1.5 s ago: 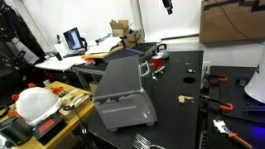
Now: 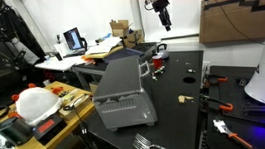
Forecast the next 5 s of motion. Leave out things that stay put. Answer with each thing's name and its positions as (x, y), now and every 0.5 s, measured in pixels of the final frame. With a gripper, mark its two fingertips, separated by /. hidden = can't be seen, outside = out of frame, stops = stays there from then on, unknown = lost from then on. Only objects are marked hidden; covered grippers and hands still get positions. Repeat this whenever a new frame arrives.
green and white wrapped candy: (191, 71) (191, 71) (191, 71) (191, 71) (191, 71) (191, 71) (191, 71) (190, 71) (181, 66) (169, 55) (160, 52)
gripper: (169, 26)/(169, 31) (174, 39)/(172, 43) (177, 50)/(174, 56) (184, 56)/(180, 63) (190, 61)/(186, 68) (191, 64)/(188, 71) (191, 68)/(189, 73) (189, 71)/(188, 73) (182, 66)/(181, 68) (169, 54)/(168, 56) (161, 47)/(161, 49)

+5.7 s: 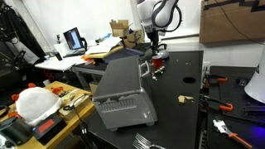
gripper: (157, 48)/(156, 51) (158, 51)/(157, 53) (156, 53)/(155, 55) (156, 49)/(154, 56) (158, 49)/(156, 55) (164, 55)/(161, 61) (164, 62)/(160, 68) (164, 68)/(160, 74) (162, 71)/(157, 77) (162, 71)/(156, 76) (161, 72)/(154, 77)

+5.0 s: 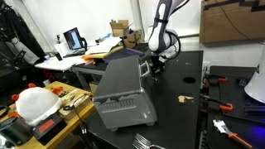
gripper: (161, 72)/(154, 77) (160, 72)/(153, 78) (162, 65)/(155, 71) (163, 68)/(155, 75) (164, 70)/(155, 75) (164, 71)/(155, 75) (162, 72)/(152, 75) (163, 73)/(153, 77) (166, 70)/(157, 75) stops

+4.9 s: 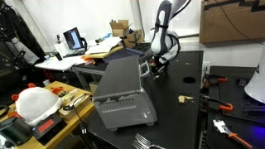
green and white wrapped candy: (157, 77) (157, 77) (157, 77) (158, 77) (159, 77) (161, 75) (163, 74) (162, 75) (162, 75) stops
gripper: (166, 70)/(158, 76) (164, 71)/(156, 76) (163, 70)/(155, 76) (163, 72)/(156, 78) (165, 72)/(157, 77) (168, 69)/(160, 74) (171, 69)/(163, 75) (171, 72)/(163, 77) (169, 72)/(161, 77) (167, 71)/(159, 76) (165, 71)/(157, 77)

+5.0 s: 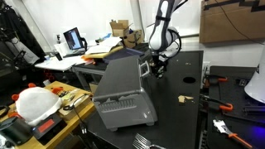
gripper: (165, 71)/(157, 77) (165, 72)/(158, 77) (165, 73)/(159, 78) (164, 76)/(162, 77) (163, 77)/(163, 77) (167, 74)/(165, 76) (163, 68)/(161, 73) (163, 66)/(167, 71) (164, 67)/(168, 71) (164, 68)/(168, 72) (159, 72)/(164, 77)

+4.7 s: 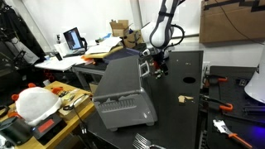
gripper: (162, 70)/(167, 74) (158, 73)/(163, 78) (157, 74)/(163, 78) (156, 75)/(162, 79) (156, 75)/(159, 77) (156, 75)/(158, 76) (156, 70)/(158, 72) (157, 69)/(162, 72) (158, 73)/(164, 76) (156, 73)/(162, 77) (155, 74)/(160, 77)

